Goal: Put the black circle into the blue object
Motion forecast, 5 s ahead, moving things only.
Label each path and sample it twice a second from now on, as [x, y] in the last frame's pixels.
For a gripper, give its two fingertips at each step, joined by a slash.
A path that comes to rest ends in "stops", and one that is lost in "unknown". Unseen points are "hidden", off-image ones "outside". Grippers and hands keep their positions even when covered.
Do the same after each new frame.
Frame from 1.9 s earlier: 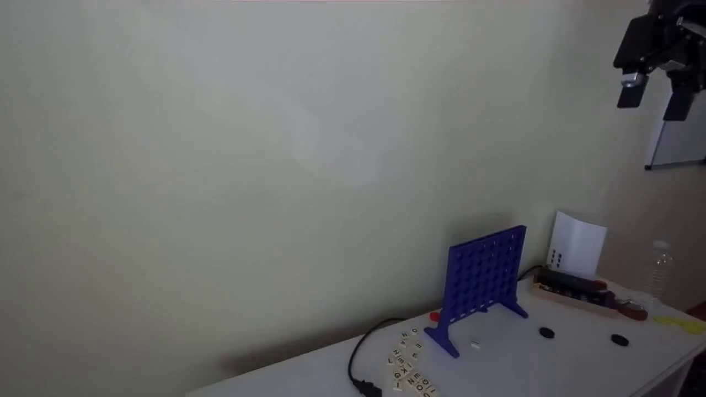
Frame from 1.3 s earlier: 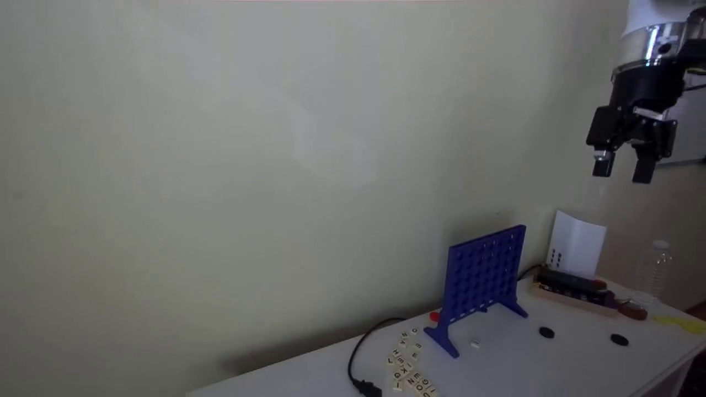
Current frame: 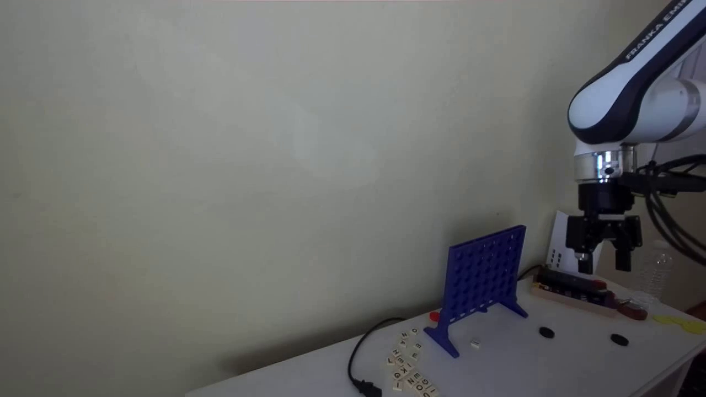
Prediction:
gripper: [623, 269]/[588, 272] [598, 295]/[568, 307] [578, 302]/[554, 314] [564, 315]/[543, 327] [550, 322]/[529, 333] [544, 327]/[528, 335] [549, 325]/[529, 336] [545, 328]/[533, 336] [543, 328]/[535, 333] stops

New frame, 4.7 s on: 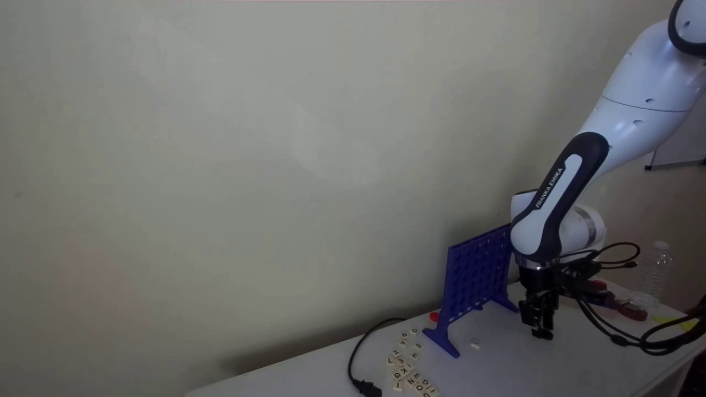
black disc: [545, 334] [550, 331] [556, 328] [558, 317] [553, 288] [549, 259] [548, 240] [549, 232] [557, 228] [567, 221] [557, 216]
gripper: [548, 328]/[537, 336] [547, 329]/[540, 334] [549, 328]/[543, 334] [564, 314]/[557, 320] [564, 283]/[555, 287] [550, 253]/[540, 257] [551, 227]/[541, 231] [551, 227]/[542, 231] [558, 224]/[549, 228] [572, 217]/[565, 222] [559, 212]/[553, 216]

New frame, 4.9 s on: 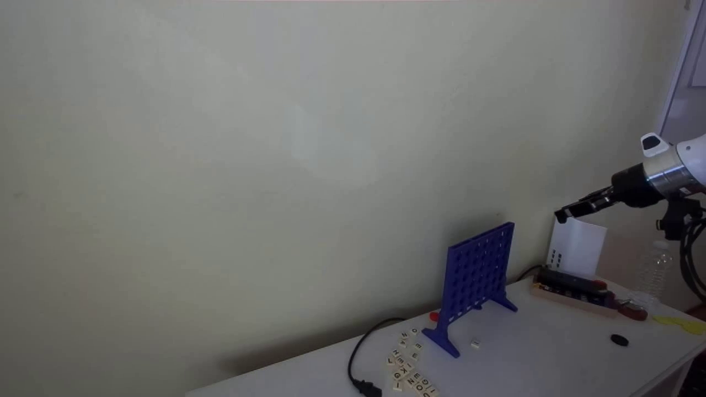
black disc: [560, 217] [538, 212] [523, 214] [517, 216] [517, 216] [517, 215] [517, 217] [514, 219] [509, 216] [506, 219] [504, 219]
gripper: [562, 213]/[556, 217] [540, 208]/[534, 211] [524, 210]/[519, 213] [519, 213]/[514, 216] [519, 212]/[514, 215] [519, 212]/[514, 215] [519, 214]/[514, 217] [516, 216]/[511, 219] [511, 213]/[506, 215] [508, 214]/[503, 217] [506, 215]/[500, 218]

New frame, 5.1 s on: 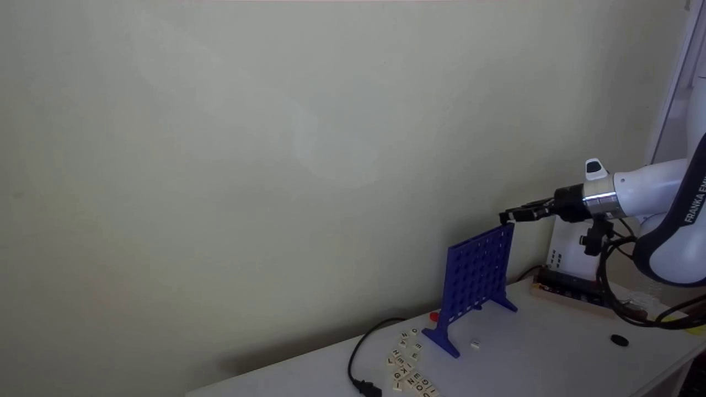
black disc: [503, 219] [503, 219] [504, 219] [505, 219] [506, 220] [510, 223] [511, 225] [510, 227] [506, 262] [503, 290] [503, 290]
gripper: [505, 215]/[500, 218] [505, 215]/[500, 218] [506, 215]/[501, 218] [507, 215]/[502, 218] [507, 215]/[502, 218] [512, 220]/[507, 222] [513, 222]/[507, 225] [513, 222]/[507, 225] [522, 220]/[509, 228] [526, 211]/[513, 218] [546, 203]/[528, 208]

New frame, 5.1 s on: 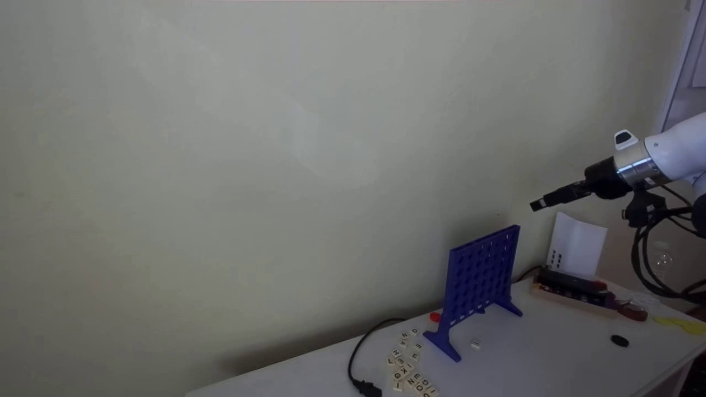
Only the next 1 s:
gripper: [549, 203]/[532, 208] [585, 215]/[564, 224] [629, 253]/[608, 265]

